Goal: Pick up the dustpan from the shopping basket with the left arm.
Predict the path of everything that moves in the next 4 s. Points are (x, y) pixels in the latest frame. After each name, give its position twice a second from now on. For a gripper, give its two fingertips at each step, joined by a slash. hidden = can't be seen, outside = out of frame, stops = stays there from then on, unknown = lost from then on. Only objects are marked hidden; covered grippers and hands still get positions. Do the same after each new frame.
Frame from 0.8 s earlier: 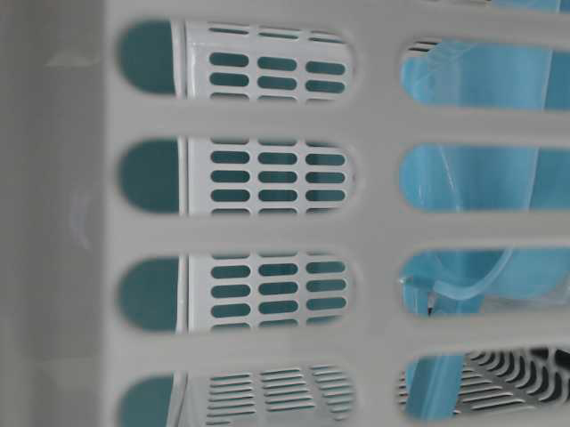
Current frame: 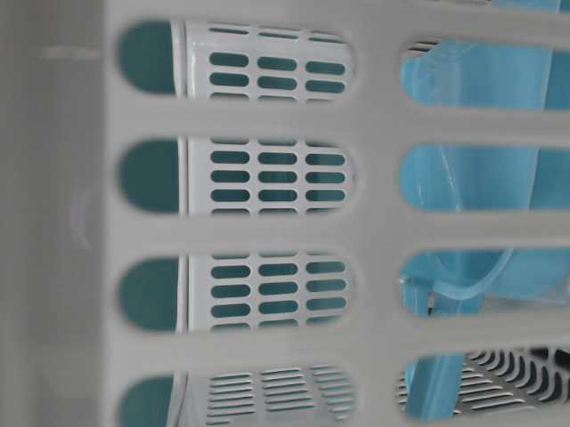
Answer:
blue plastic dustpan: (492, 169) (492, 169) (492, 169) (492, 168) (488, 164) (171, 178) hidden hidden (49, 169)
black robot gripper: outside outside outside (386, 304)/(478, 354) (418, 309)/(503, 359) (250, 281)/(254, 308) outside outside outside

